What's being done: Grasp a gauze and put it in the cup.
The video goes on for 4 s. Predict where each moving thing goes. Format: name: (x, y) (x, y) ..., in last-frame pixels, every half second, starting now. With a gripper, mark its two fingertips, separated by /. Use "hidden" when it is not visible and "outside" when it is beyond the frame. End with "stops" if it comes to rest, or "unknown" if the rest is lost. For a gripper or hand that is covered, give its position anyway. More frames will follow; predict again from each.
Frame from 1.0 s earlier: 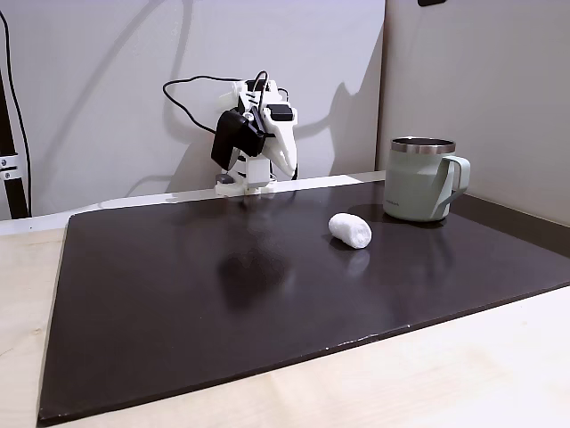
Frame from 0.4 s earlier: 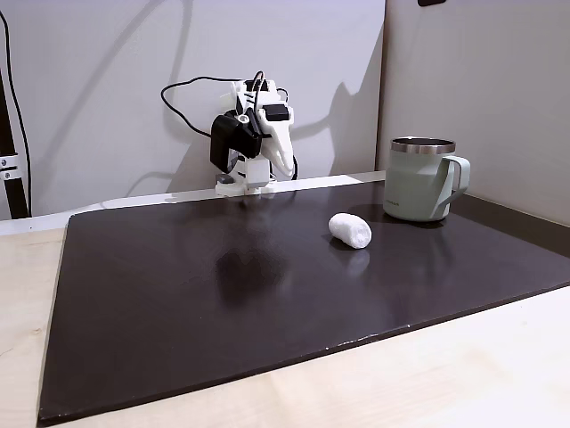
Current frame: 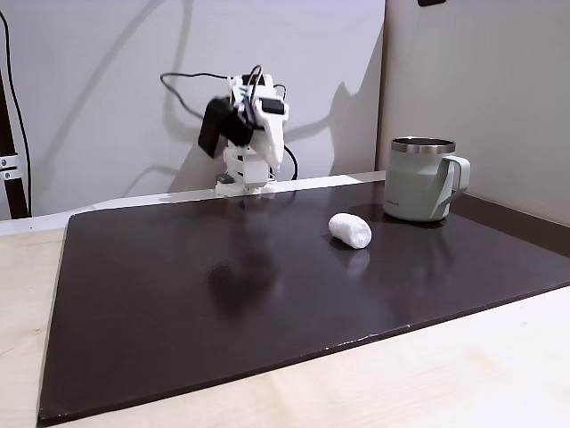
white gauze roll: (350, 230) (350, 230) (350, 230) (350, 230) (348, 230) (344, 222) (391, 96) (413, 97) (420, 125)
white robot gripper: (275, 171)/(280, 168) (272, 153)/(296, 149) (281, 164)/(329, 158) (309, 197)/(364, 193) (323, 227)/(372, 225) (330, 227)/(358, 226) (375, 120)/(395, 117) (400, 117)/(418, 114) (405, 139)/(429, 135)

